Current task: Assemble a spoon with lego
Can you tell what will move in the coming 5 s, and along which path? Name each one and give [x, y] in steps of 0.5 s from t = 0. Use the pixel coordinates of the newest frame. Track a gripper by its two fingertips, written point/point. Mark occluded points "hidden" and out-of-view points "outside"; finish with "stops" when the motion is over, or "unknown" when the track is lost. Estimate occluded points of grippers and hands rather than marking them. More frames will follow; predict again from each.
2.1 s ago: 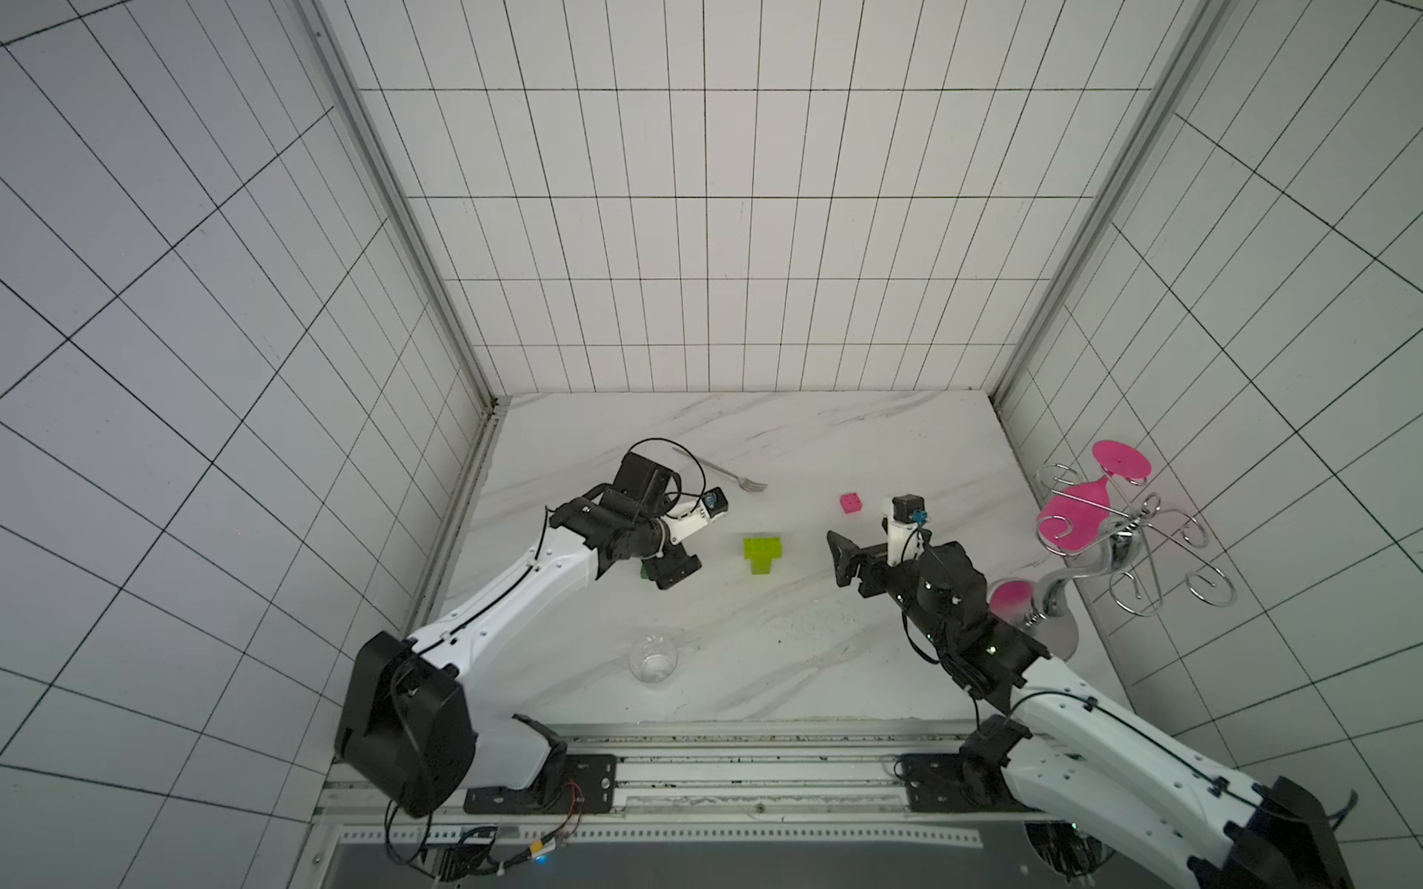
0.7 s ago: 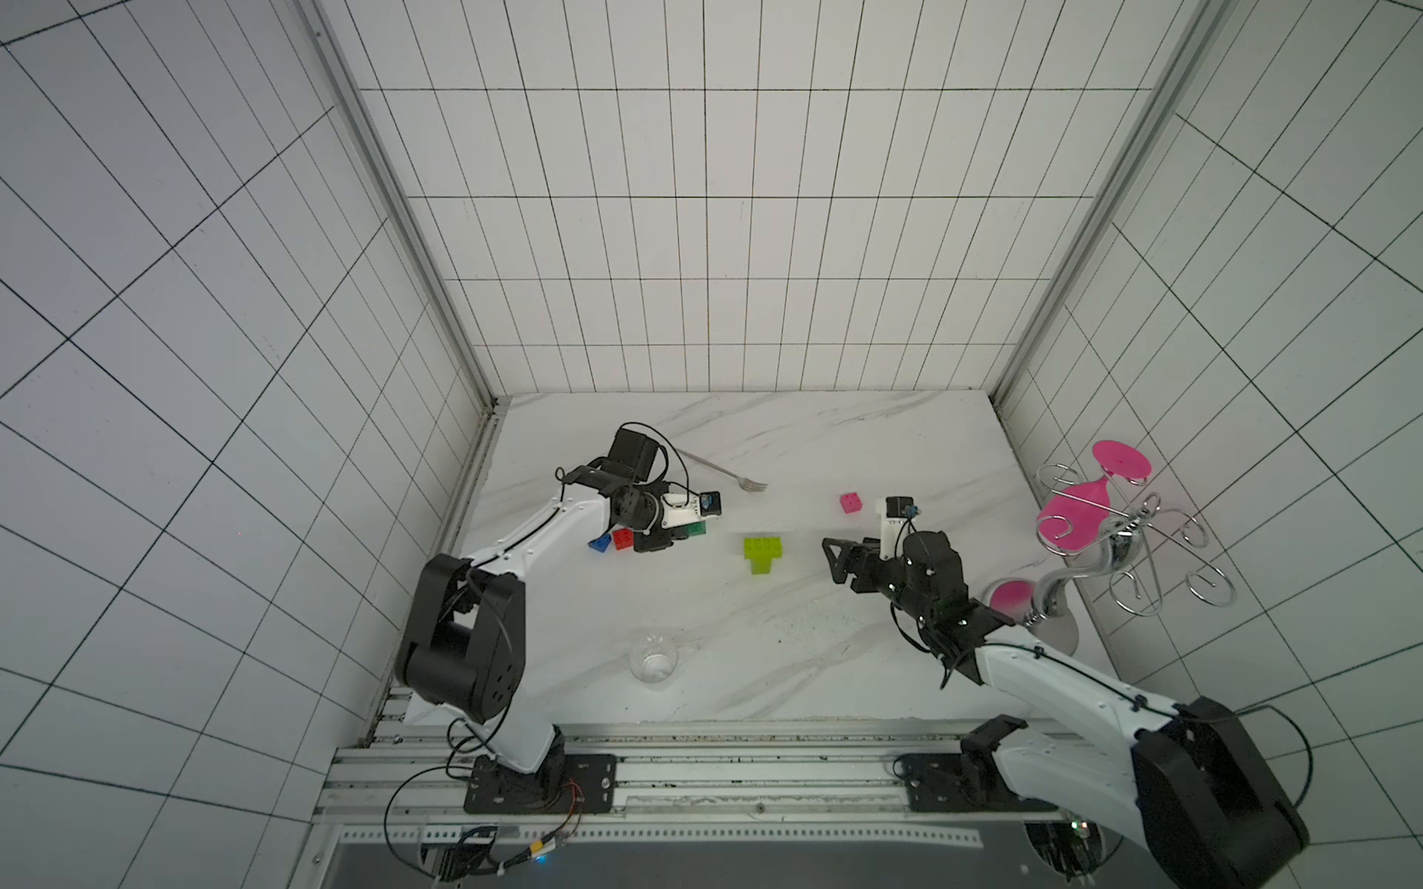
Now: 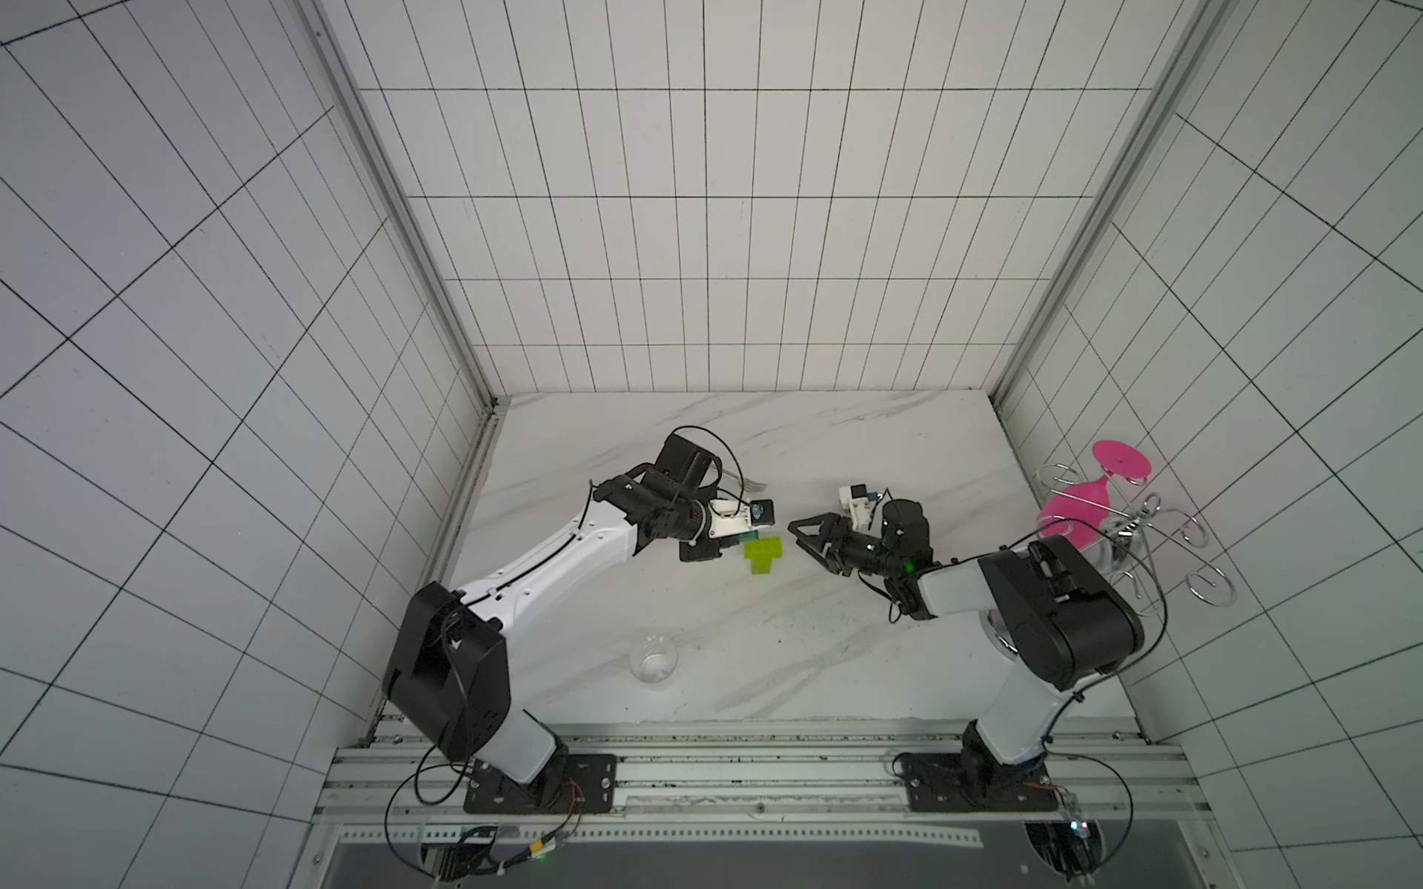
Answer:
robot's left gripper: [733, 525]/[733, 541] [736, 540]/[737, 556] [744, 540]/[744, 556] [747, 539]/[747, 554] [747, 540]/[747, 555] [750, 533]/[749, 548] [750, 537]/[750, 552] [751, 538]/[750, 552] [751, 538]/[750, 552] [756, 518]/[757, 568] [712, 492]/[738, 547]
robot's right gripper: [789, 525]/[797, 540] [776, 536]/[783, 545] [776, 539]/[781, 547] [777, 541]/[781, 547] [777, 541]/[781, 546] [777, 541]/[781, 546] [777, 541]/[781, 546] [778, 543]/[782, 548] [778, 543]/[783, 548] [780, 543]/[785, 548] [820, 506]/[839, 510]

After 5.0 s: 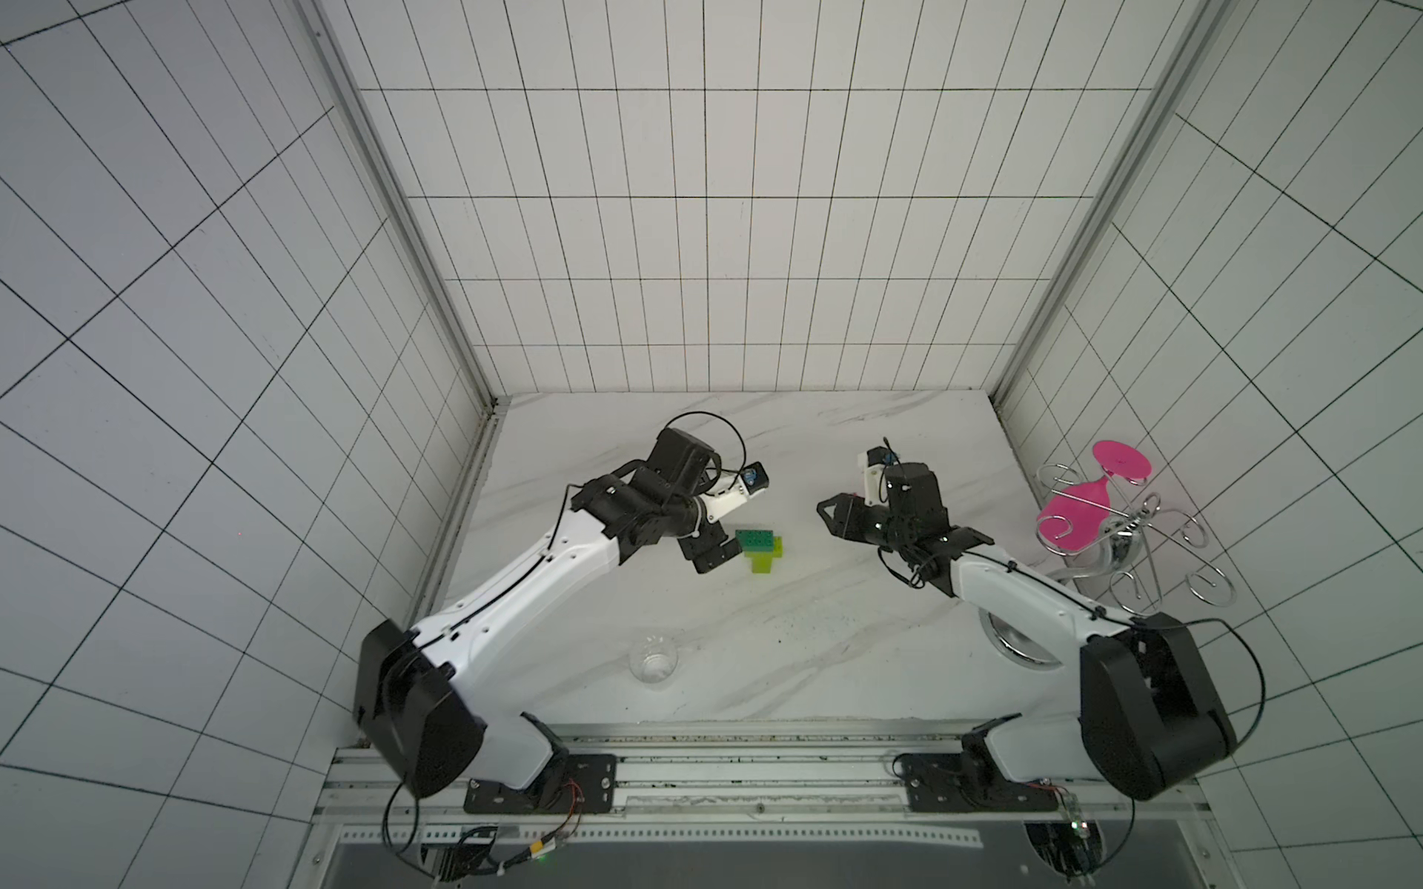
small pink lego brick: hidden [849, 502] hidden hidden [795, 504] [790, 534] [785, 540] [785, 540] hidden hidden [785, 540]
robot's left gripper: [712, 492]/[738, 547] [638, 518]/[690, 522] [658, 542]/[699, 538] [696, 548]/[723, 534] [719, 545]/[738, 532] [730, 541]/[741, 533] [735, 539]/[743, 533] [738, 536]/[747, 531] [737, 537]/[747, 532] [734, 541]/[748, 533] [703, 523]/[719, 514]
robot's right gripper: [820, 506]/[839, 510] [847, 498]/[872, 492] [840, 509]/[860, 501] [832, 510]/[843, 503] [806, 518]/[810, 504] [798, 547]/[798, 532] [794, 549]/[793, 533] [796, 550]/[794, 535] [795, 550]/[792, 534] [791, 561]/[788, 530] [790, 533]/[793, 477]

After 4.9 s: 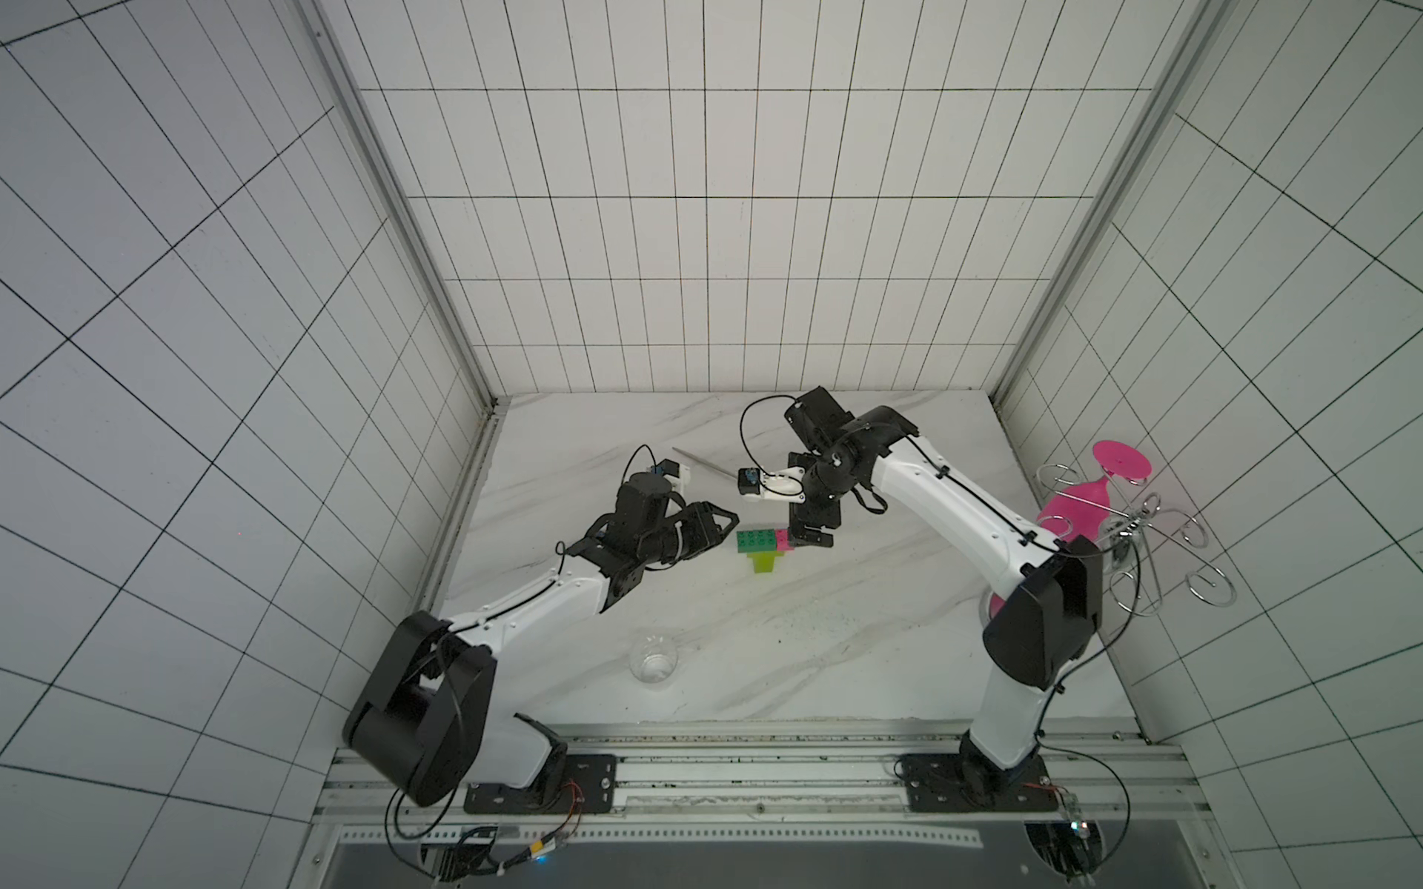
red lego brick: hidden hidden [631, 536] [634, 533] [661, 528] [723, 520] [763, 537] stops
robot's left gripper: [719, 526]/[735, 518] [608, 536]/[636, 517] [626, 504]/[663, 506] [623, 539]/[630, 547] [639, 524]/[646, 535] [715, 498]/[716, 515] [755, 527]/[754, 543] stops
robot's right gripper: [792, 543]/[792, 488] [762, 523]/[771, 469] [757, 538]/[768, 481] [757, 545]/[767, 488] [760, 532]/[773, 482] [806, 485]/[827, 487] [810, 511]/[825, 525] stops

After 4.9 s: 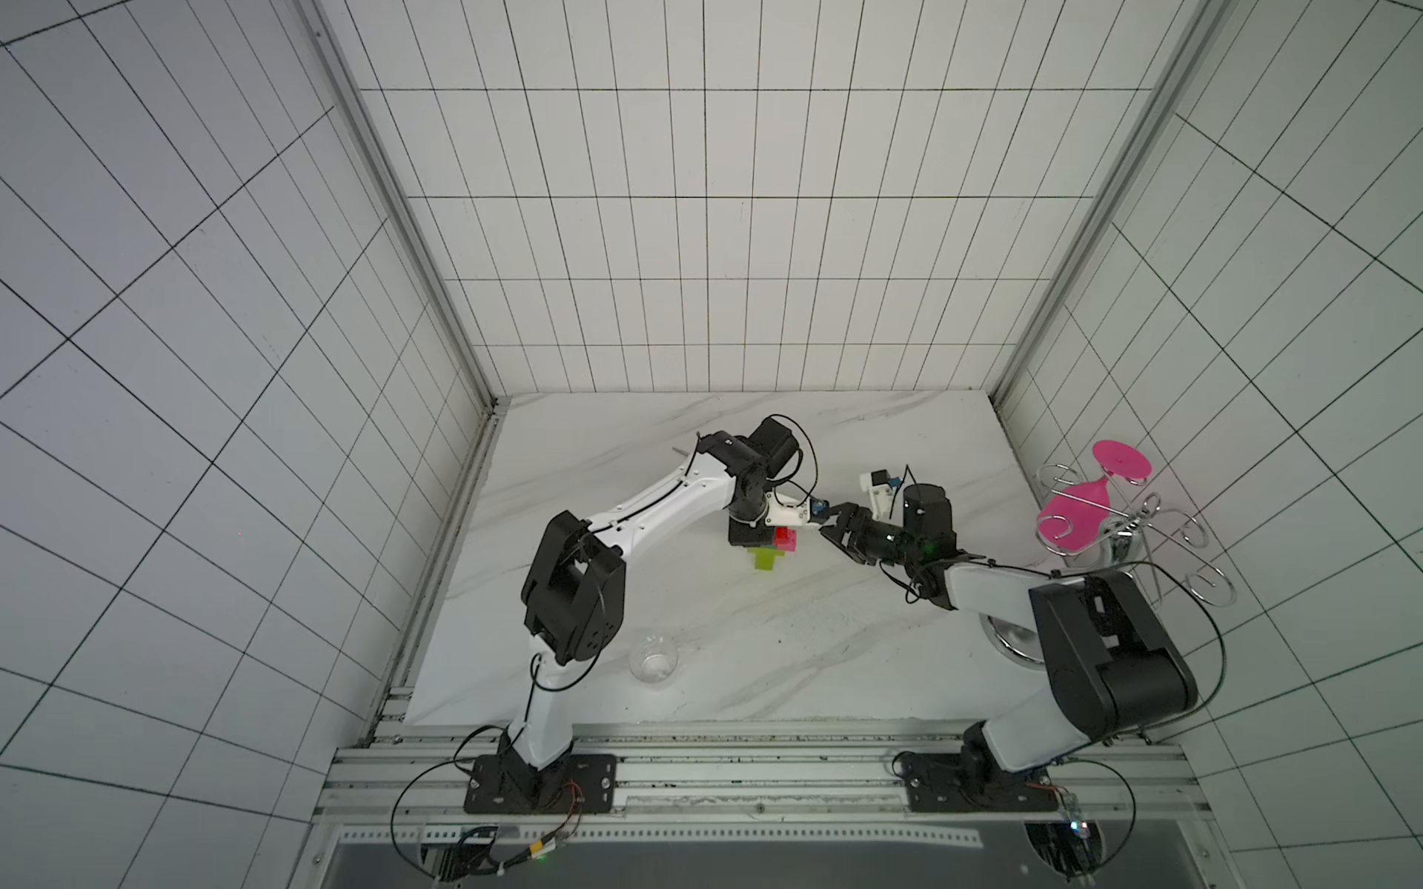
robot's left gripper: [761, 527]/[760, 542] [764, 528]/[762, 542] [761, 532]/[760, 546] [760, 534]/[759, 548] [760, 530]/[760, 544] [756, 530]/[757, 557] [754, 497]/[759, 547] [535, 470]/[593, 467] [556, 526]/[590, 522] [582, 540]/[604, 541] [592, 541]/[605, 543]

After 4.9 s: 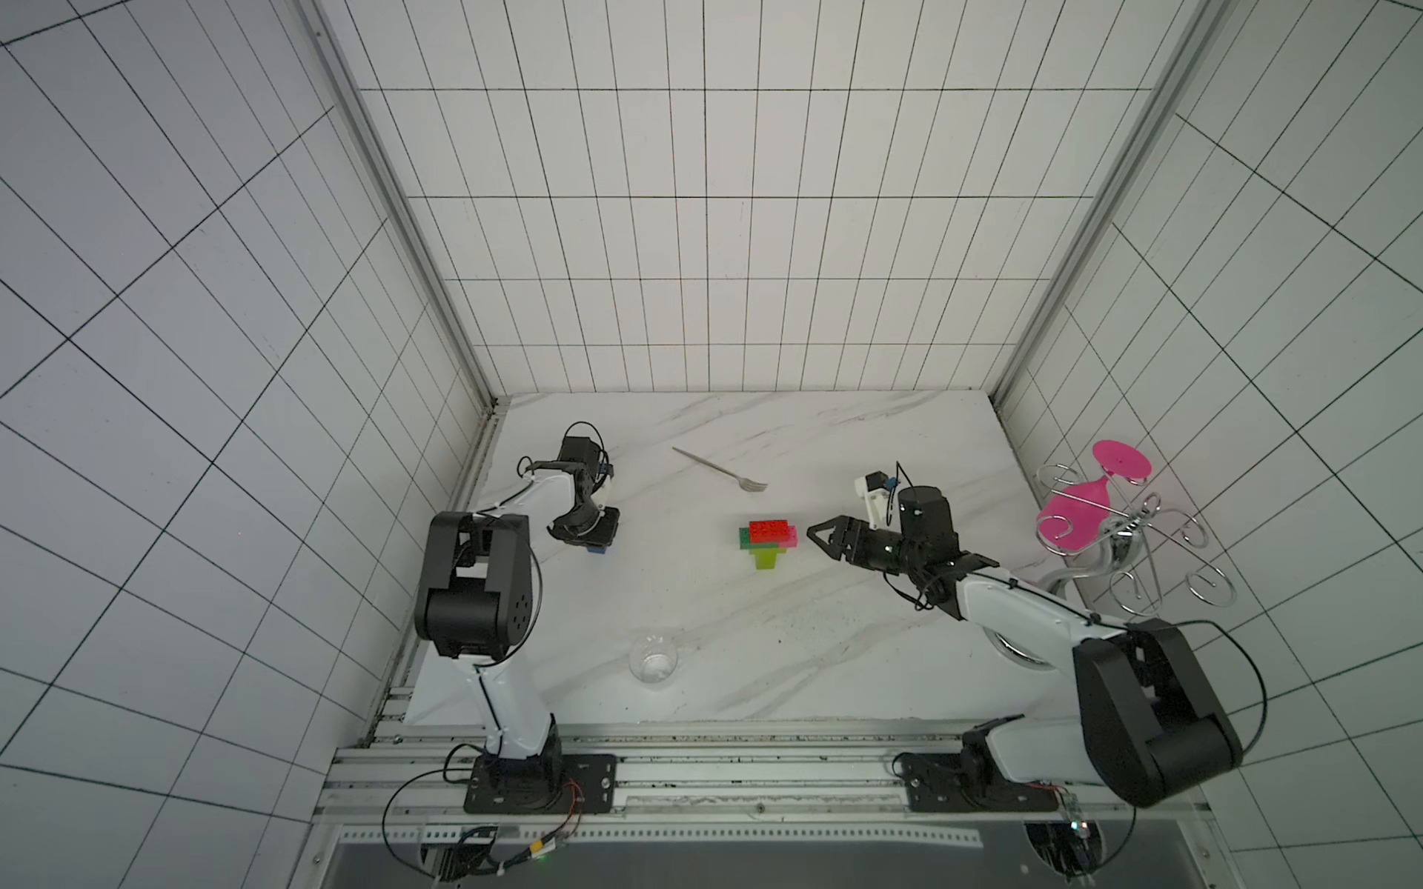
small blue lego brick: [596, 542] [607, 531] hidden hidden hidden hidden hidden hidden hidden [767, 525] [767, 525]
robot's left gripper: [592, 541]/[605, 544] [606, 529]/[619, 532] [724, 468]/[733, 481] [760, 514]/[763, 528] [762, 519]/[765, 533] [770, 517]/[771, 532] [771, 520]/[772, 534] [775, 521]/[776, 535] [764, 521]/[768, 550] [754, 487]/[766, 528] [693, 535]/[725, 576]
robot's right gripper: [807, 532]/[828, 539] [806, 532]/[826, 539] [806, 533]/[827, 539] [814, 522]/[835, 528] [812, 526]/[834, 532] [811, 528]/[833, 534] [811, 528]/[833, 534] [811, 528]/[833, 534] [811, 529]/[834, 534] [794, 540]/[819, 528] [775, 559]/[791, 525]

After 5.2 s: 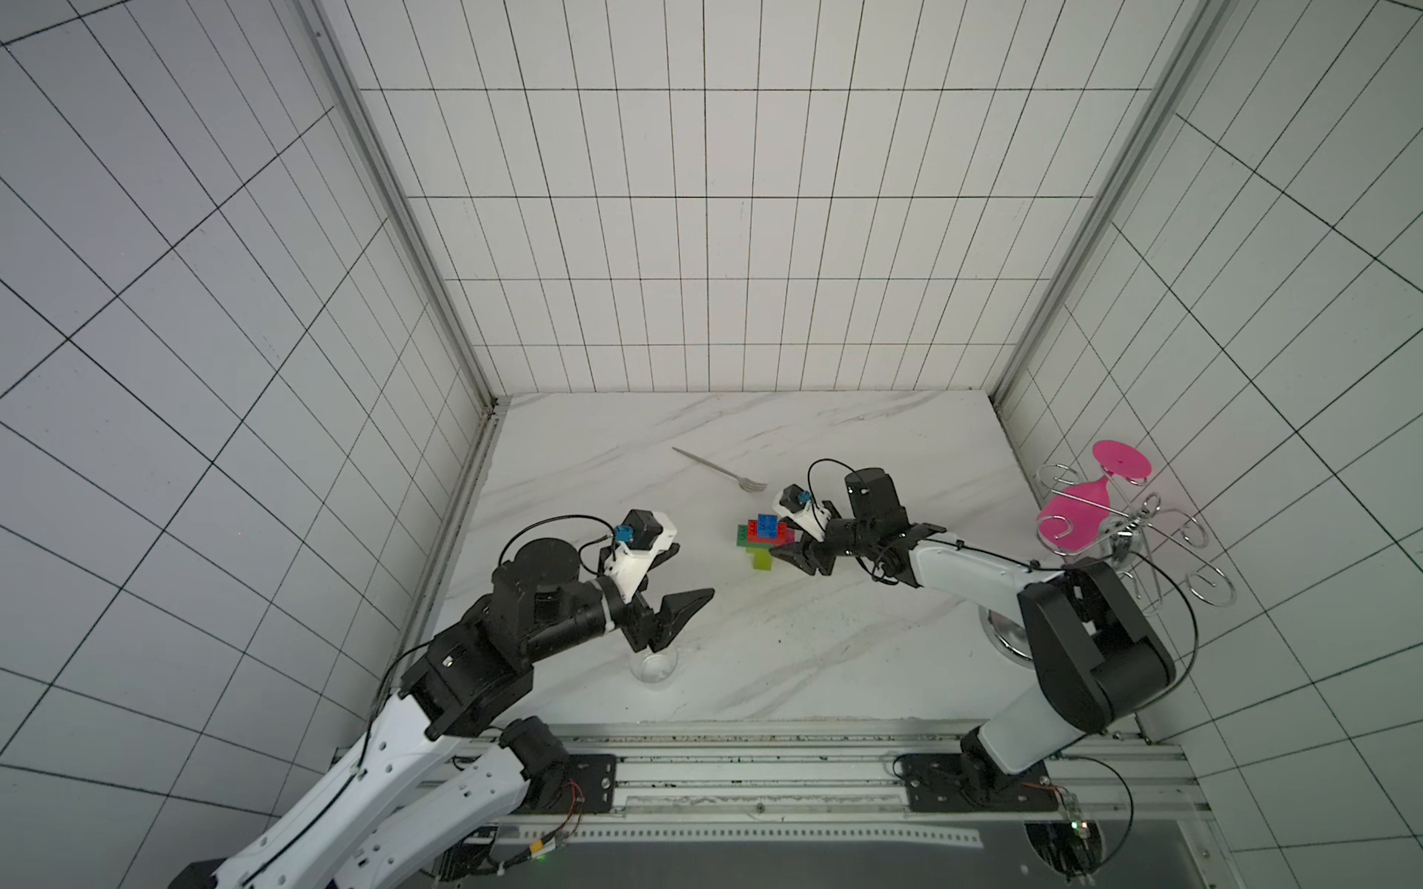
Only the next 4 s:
lime green T-shaped lego piece: [763, 551] [764, 560] [765, 572] stops
robot's left gripper: [679, 549]/[711, 591] [676, 560]/[708, 601] [667, 557]/[701, 598] [666, 558]/[700, 598] [666, 557]/[700, 597] [651, 551]/[689, 588] [629, 541]/[674, 571] [526, 513]/[591, 509] [500, 547]/[554, 525]
robot's right gripper: [770, 550]/[780, 523] [767, 547]/[770, 534] [768, 538]/[773, 536] [764, 546]/[771, 548] [764, 536]/[788, 532] [833, 509]/[876, 495] [912, 525]/[965, 530] [910, 513]/[963, 519] [910, 513]/[962, 519]

